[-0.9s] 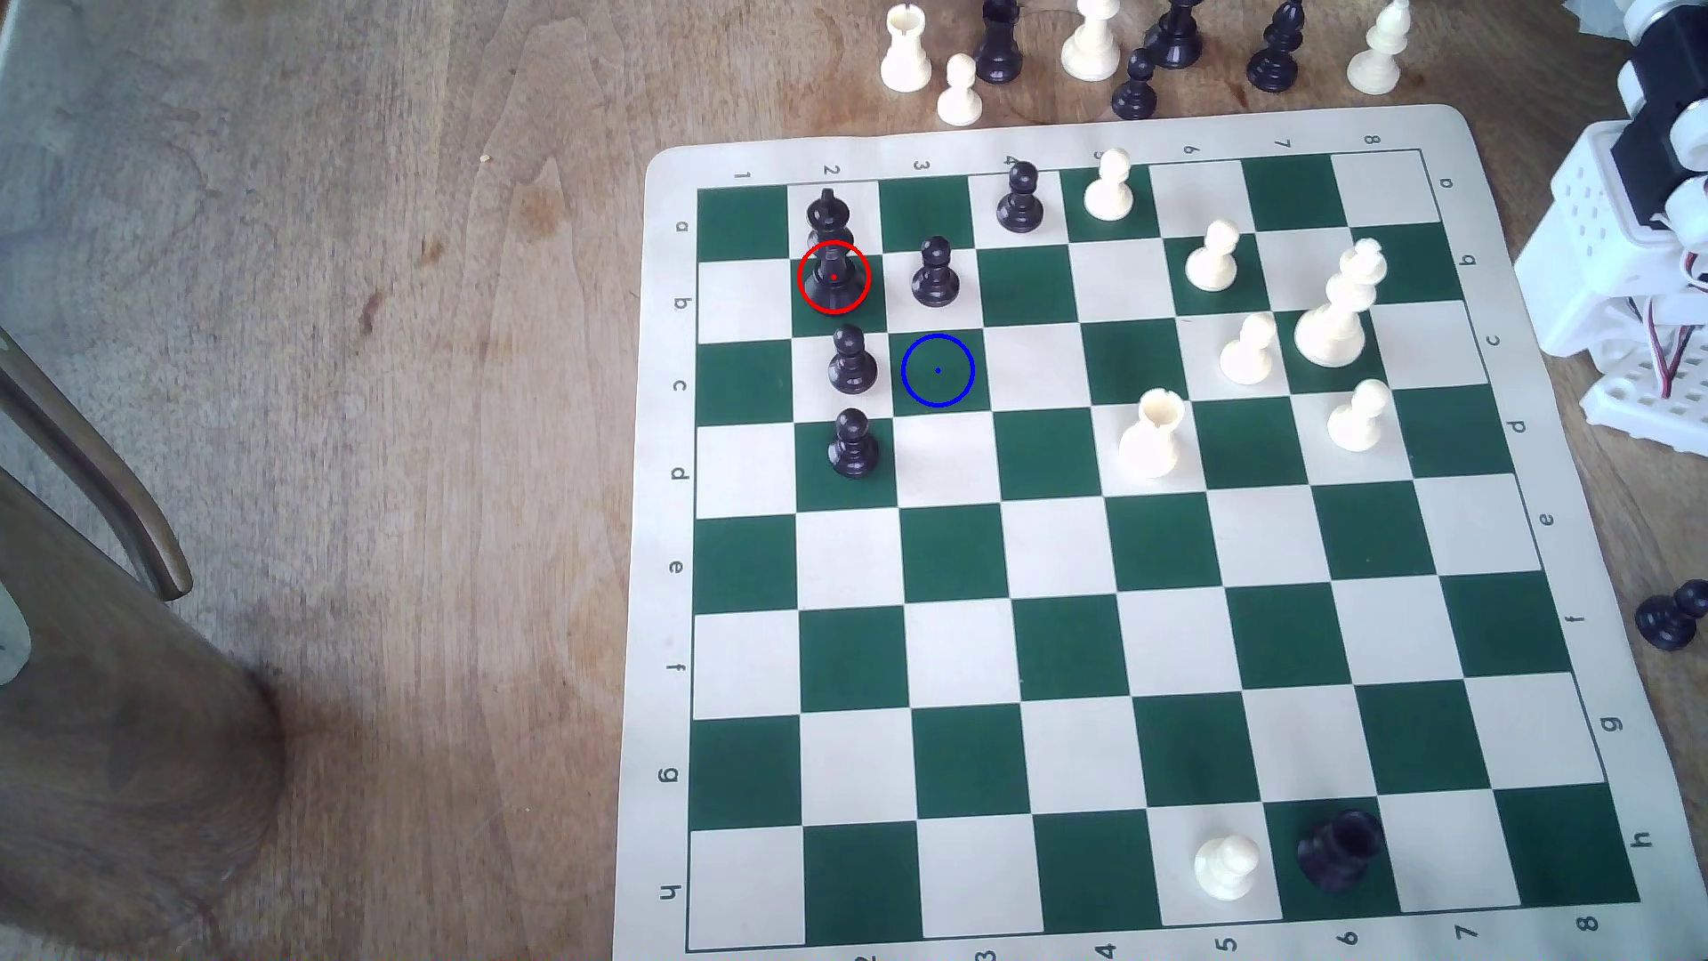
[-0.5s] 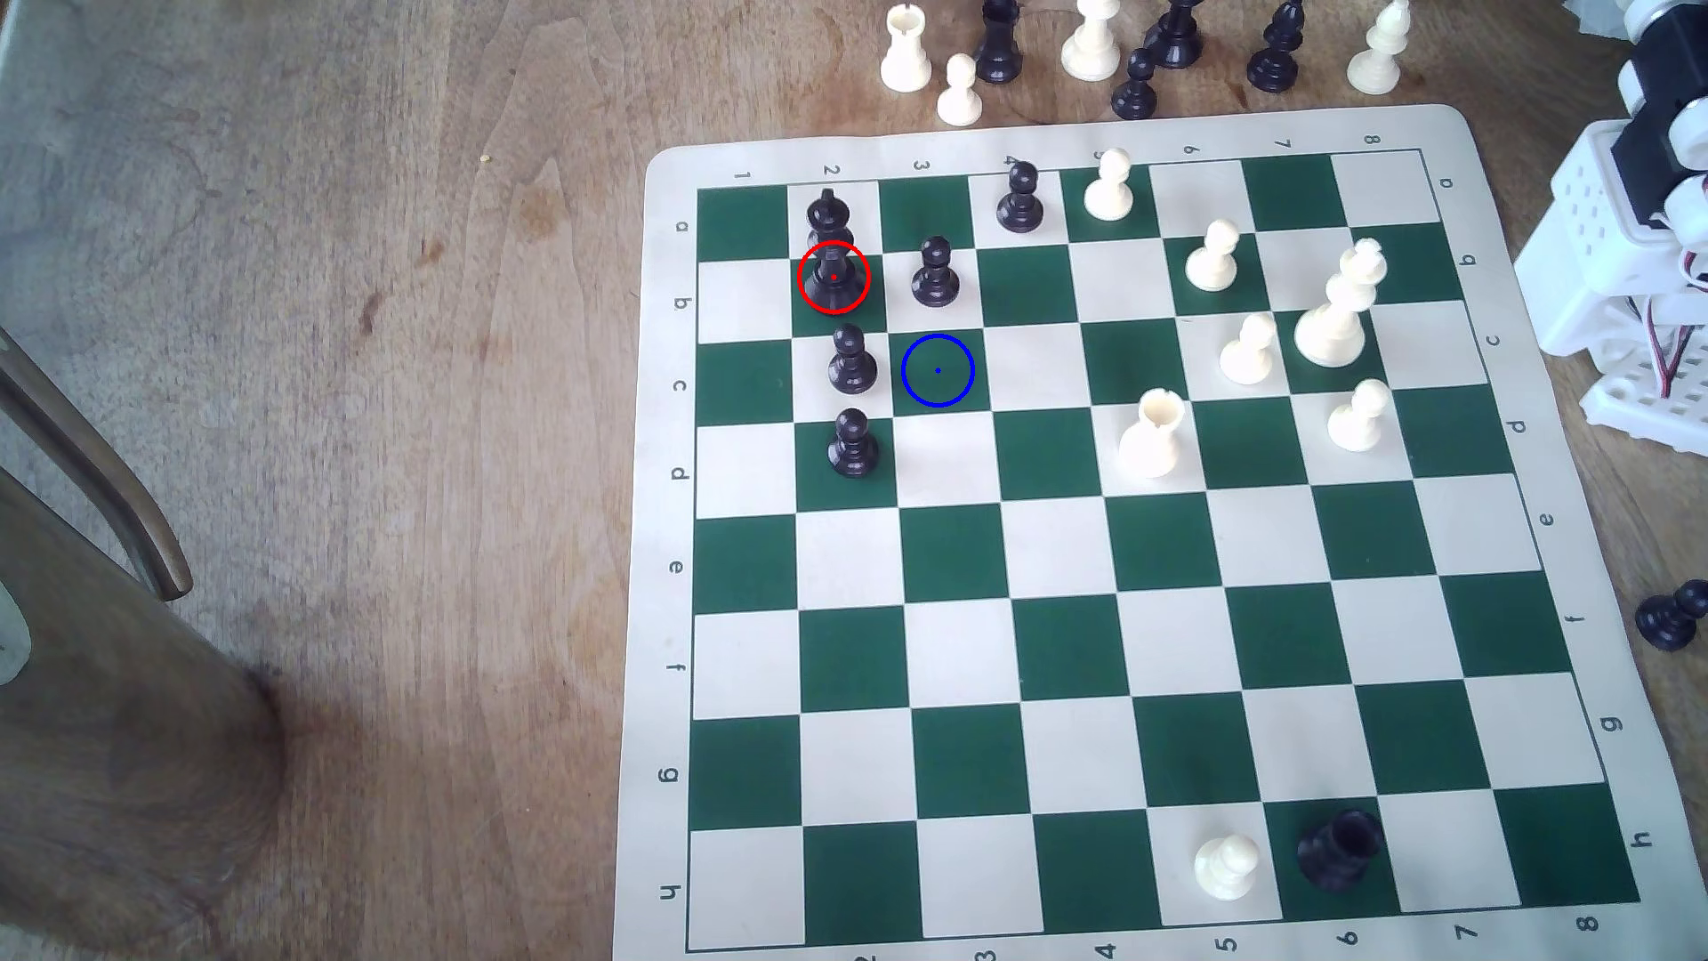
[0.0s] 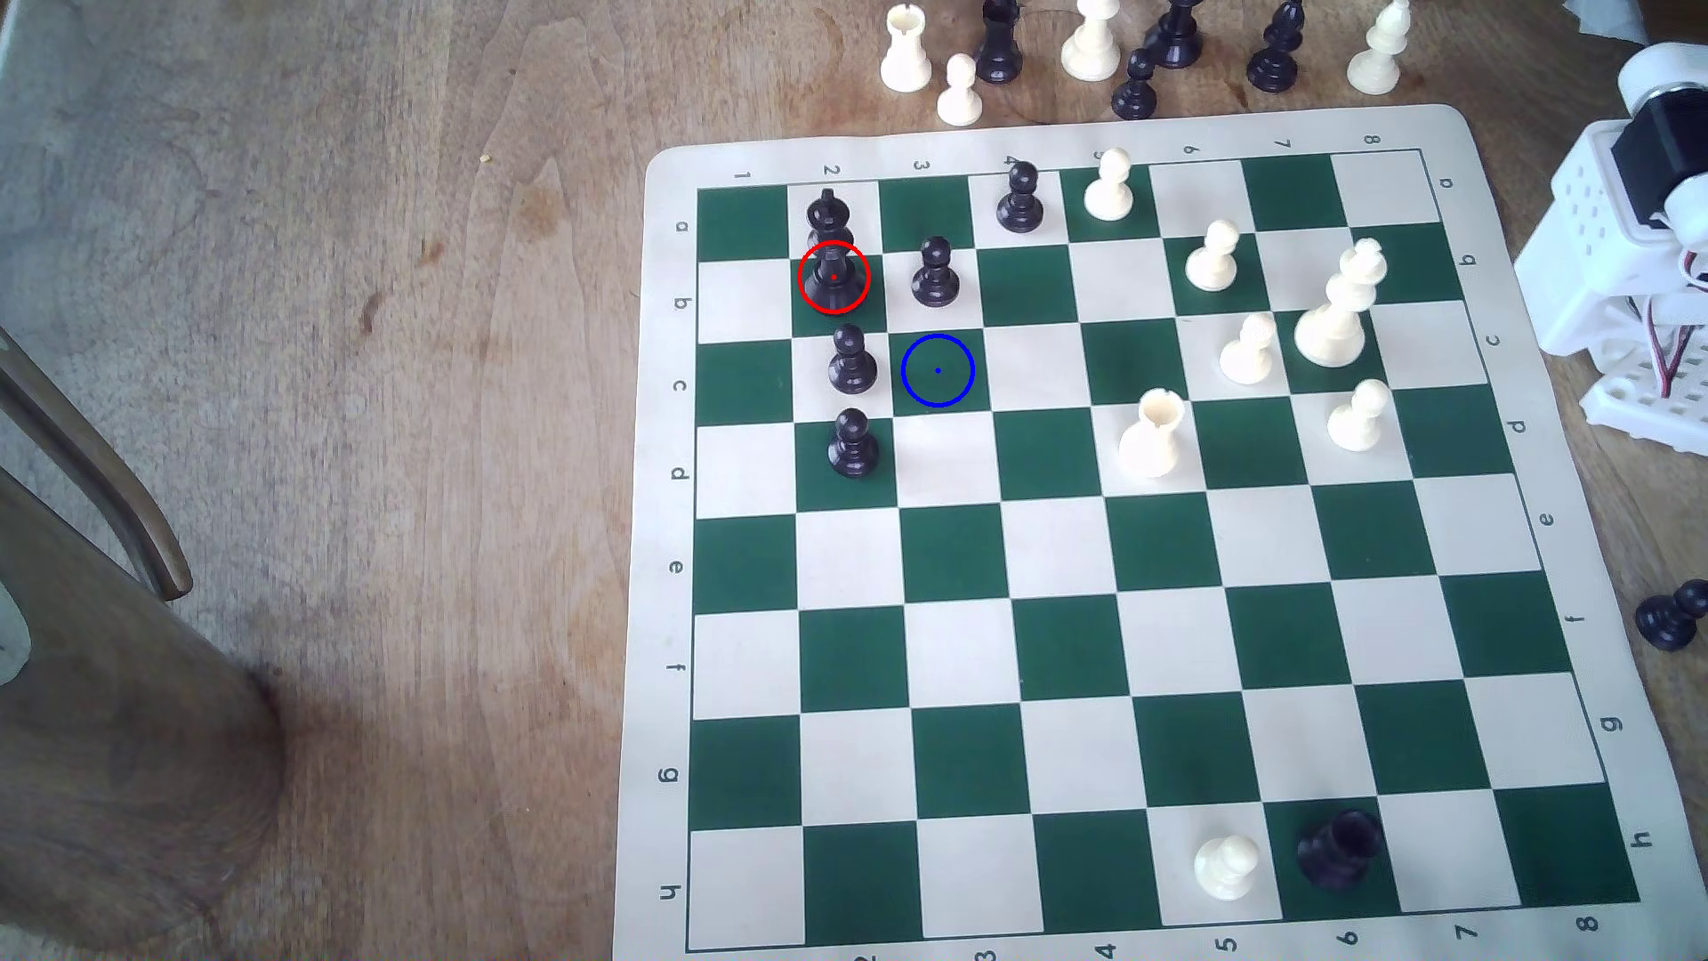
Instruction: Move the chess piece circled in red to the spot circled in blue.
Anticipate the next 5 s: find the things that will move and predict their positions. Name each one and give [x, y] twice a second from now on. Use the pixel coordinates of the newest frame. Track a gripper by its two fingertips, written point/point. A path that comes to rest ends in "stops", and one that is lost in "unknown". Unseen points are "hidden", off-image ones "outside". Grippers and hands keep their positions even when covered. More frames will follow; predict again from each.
gripper: outside outside outside [1012, 20]/outside [853, 170]/[888, 94] [827, 169]/[859, 99] [834, 237]/[863, 166] [825, 253]/[854, 184] [806, 256]/[833, 192] [805, 255]/[827, 208] [804, 273]/[816, 243]

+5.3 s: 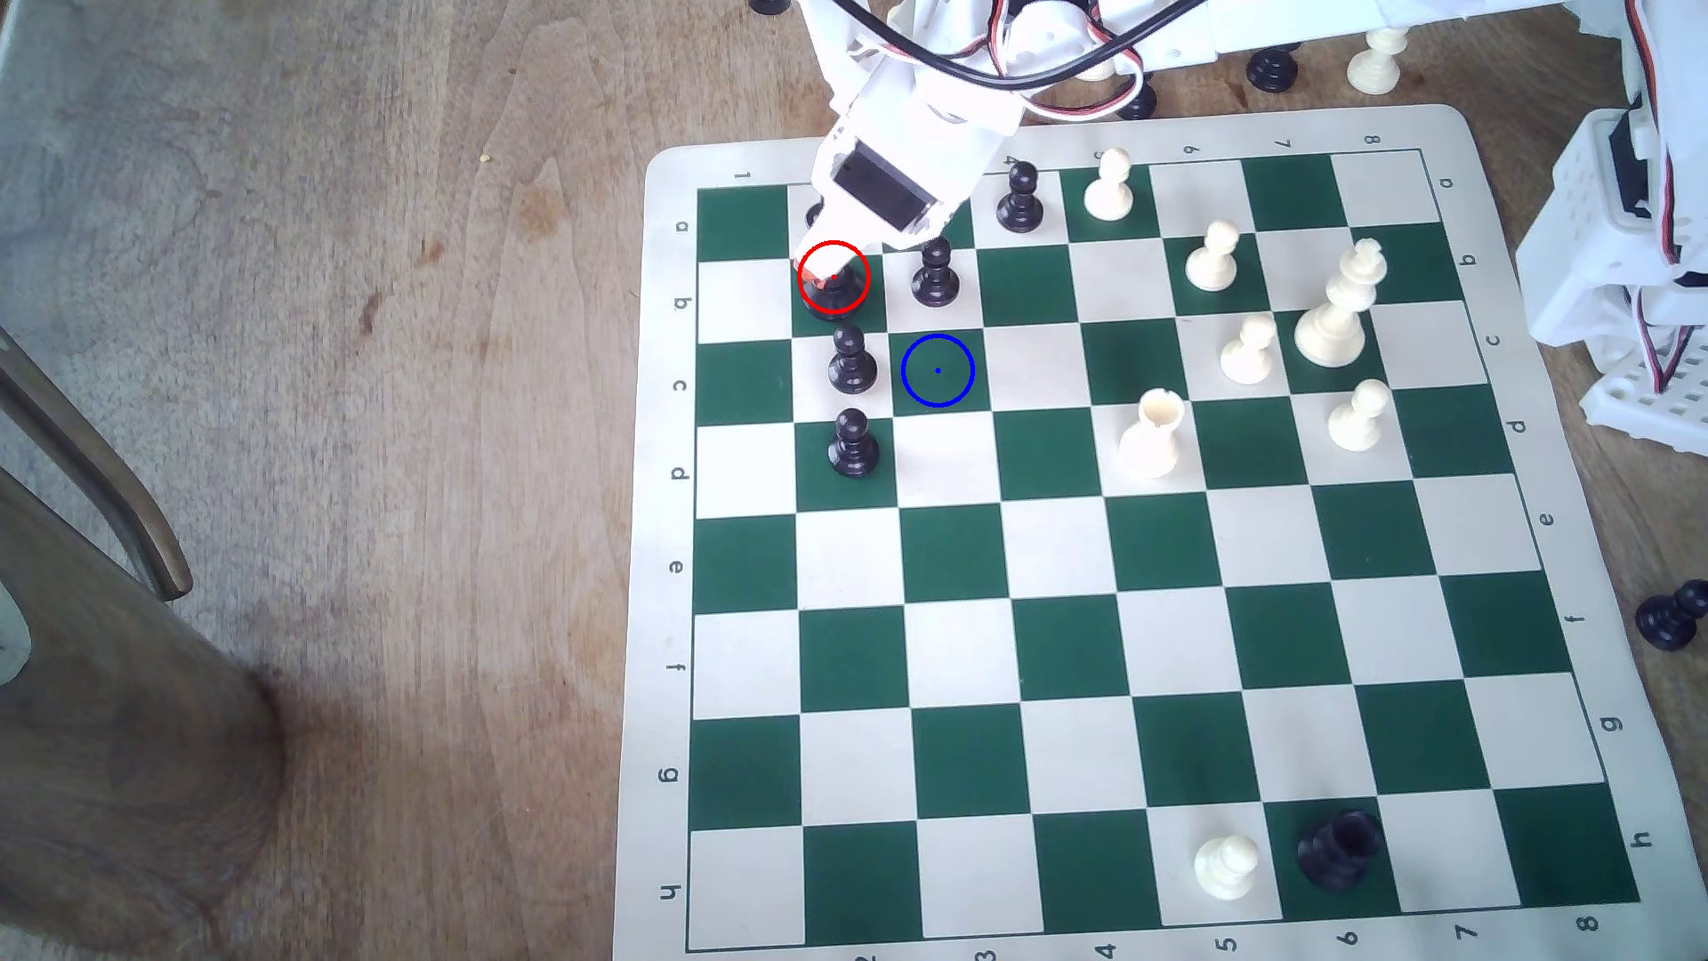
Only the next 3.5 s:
black chess king: [833, 256] [849, 227] [908, 236] [933, 278] [934, 332] stops
gripper: [806, 271]/[816, 247] [827, 228]/[836, 208] [860, 173]/[868, 152] [916, 290]/[921, 267] [919, 343]/[923, 321] [914, 355]/[918, 333] [913, 337]/[918, 315] [906, 349]/[924, 283]

